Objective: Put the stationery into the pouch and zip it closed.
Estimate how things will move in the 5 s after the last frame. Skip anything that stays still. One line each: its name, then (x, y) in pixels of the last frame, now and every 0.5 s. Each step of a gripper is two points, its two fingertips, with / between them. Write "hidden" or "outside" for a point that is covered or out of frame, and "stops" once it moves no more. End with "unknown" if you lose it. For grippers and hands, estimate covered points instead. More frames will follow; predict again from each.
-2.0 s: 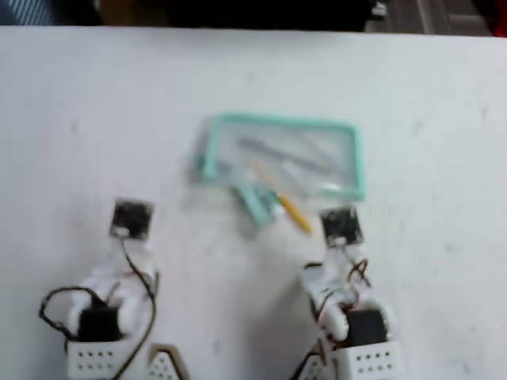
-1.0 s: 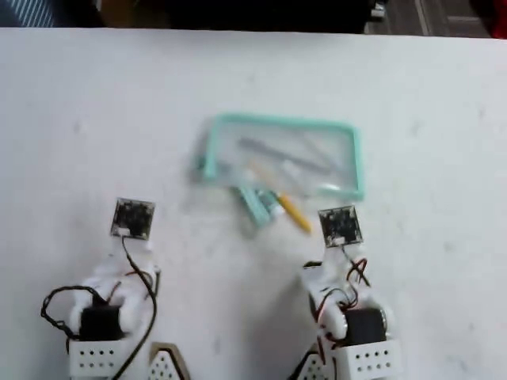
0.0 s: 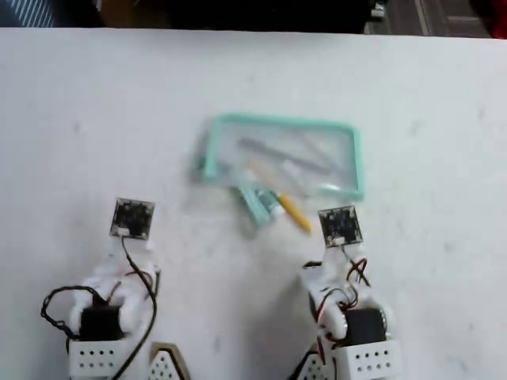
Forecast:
left gripper: (136, 247)/(143, 248) (136, 247)/(143, 248) (136, 247)/(143, 248) (136, 247)/(143, 248) (136, 247)/(143, 248) (136, 212)/(142, 212) (151, 212)/(157, 213) stops
right gripper: (314, 262)/(321, 261) (314, 262)/(321, 261) (314, 262)/(321, 261) (314, 262)/(321, 261) (314, 262)/(321, 261) (314, 262)/(321, 261) (314, 262)/(321, 261) (314, 262)/(321, 261) (309, 227)/(315, 226) (308, 219)/(314, 219) (308, 222)/(314, 222)

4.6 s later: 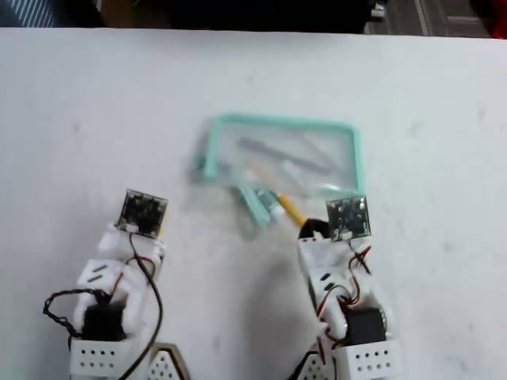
left gripper: (149, 214)/(154, 215) (149, 214)/(154, 215) (149, 214)/(154, 215) (149, 214)/(154, 215) (149, 214)/(154, 215) (149, 214)/(154, 215) (149, 215)/(154, 217) (149, 218)/(154, 220) (147, 214)/(153, 215) (138, 195)/(144, 197) (135, 180)/(140, 182)
right gripper: (308, 219)/(314, 218) (308, 223)/(314, 222) (308, 223)/(314, 222) (308, 226)/(314, 225) (308, 227)/(314, 226) (312, 228)/(318, 227) (319, 231)/(325, 229) (328, 234)/(333, 232) (330, 236)/(336, 234) stops

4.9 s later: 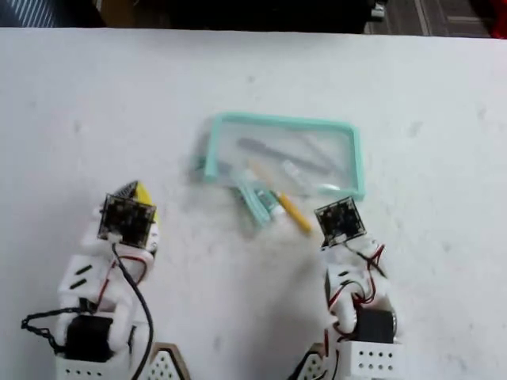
clear pouch with teal trim: (282, 165) (282, 165) (282, 165) (282, 165) (282, 165) (282, 165) (282, 165) (282, 165) (282, 165) (282, 165) (293, 161)
left gripper: (135, 180)/(140, 182) (135, 179)/(140, 180) (129, 164)/(135, 165) (130, 173)/(136, 174) (131, 182)/(137, 183) (132, 191)/(138, 192) (125, 190)/(132, 190) (119, 189)/(125, 189) (111, 189)/(118, 188) (97, 189)/(103, 188) (100, 188)/(107, 187)
right gripper: (331, 236)/(337, 234) (335, 234)/(341, 232) (336, 234)/(341, 232) (324, 232)/(333, 224) (313, 229)/(325, 216) (301, 226)/(317, 207) (265, 207)/(280, 188) (229, 187)/(242, 168) (200, 172)/(213, 153) (200, 170)/(214, 152) (210, 166)/(219, 152)

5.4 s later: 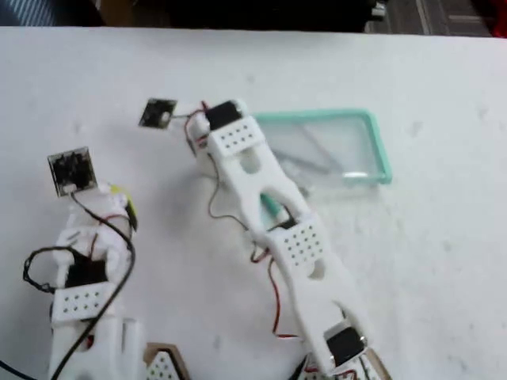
clear pouch with teal trim: (303, 157) (305, 156) (311, 152) (320, 140) (331, 128) (321, 131) (281, 150) (260, 161) (259, 161) (257, 161) (251, 158)
left gripper: (106, 186)/(113, 185) (106, 186)/(113, 185) (108, 185)/(114, 184) (109, 183)/(116, 183) (119, 183)/(125, 183) (129, 183)/(135, 184) (130, 184)/(136, 185) (110, 172)/(118, 173) (165, 187)/(187, 198) (199, 176)/(234, 189) (199, 165)/(228, 176)
right gripper: (219, 161)/(225, 151) (224, 161)/(227, 154) (237, 150)/(240, 143) (266, 121)/(270, 115) (289, 79)/(295, 74) (278, 56)/(284, 51) (233, 66)/(239, 61) (203, 114)/(208, 109) (201, 113)/(207, 108) (194, 104)/(199, 99) (188, 106)/(193, 101)

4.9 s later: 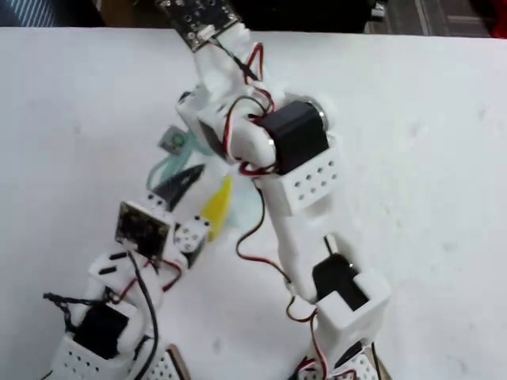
clear pouch with teal trim: (253, 157) (242, 162) (242, 165) (235, 163) (229, 164) (225, 170) (216, 197) (191, 262) (180, 258) stops
left gripper: (204, 164)/(230, 176) (177, 169)/(219, 177) (191, 166)/(224, 181) (168, 180)/(185, 188) (147, 182)/(154, 185) (129, 145)/(150, 148) (119, 149)/(138, 149) (123, 153)/(141, 153) (94, 167)/(113, 167) (65, 204)/(78, 206) (82, 220)/(89, 220)
right gripper: (190, 105)/(196, 101) (177, 108)/(183, 104) (179, 123)/(185, 118) (174, 120)/(179, 115) (169, 117)/(175, 112) (169, 118)/(177, 111) (180, 138)/(192, 124) (210, 203)/(220, 186) (238, 231)/(246, 215) (247, 218)/(256, 204) (258, 196)/(272, 186)

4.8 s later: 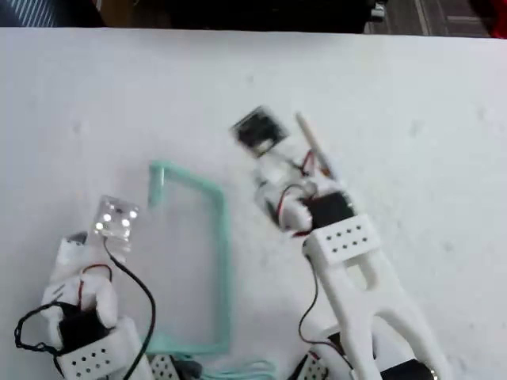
clear pouch with teal trim: (179, 259) (179, 259) (184, 269) (187, 277) (187, 280) (187, 280) (186, 281) (183, 283) (179, 287) (177, 288) (175, 283)
left gripper: (82, 233)/(89, 234) (82, 200)/(90, 200) (123, 195)/(128, 196) (130, 195)/(136, 196) (97, 204)/(103, 204) (89, 217)/(96, 217) (83, 228)/(90, 227) (83, 228)/(90, 227) (83, 228)/(90, 227) (70, 228)/(76, 227) (65, 228)/(71, 226)
right gripper: (262, 193)/(275, 182) (253, 199)/(267, 191) (241, 204)/(256, 196) (227, 203)/(242, 194) (211, 197)/(225, 188) (205, 209)/(219, 199) (199, 222)/(213, 212) (196, 236)/(208, 226) (195, 251)/(204, 238) (200, 289)/(207, 273) (206, 289)/(212, 280)

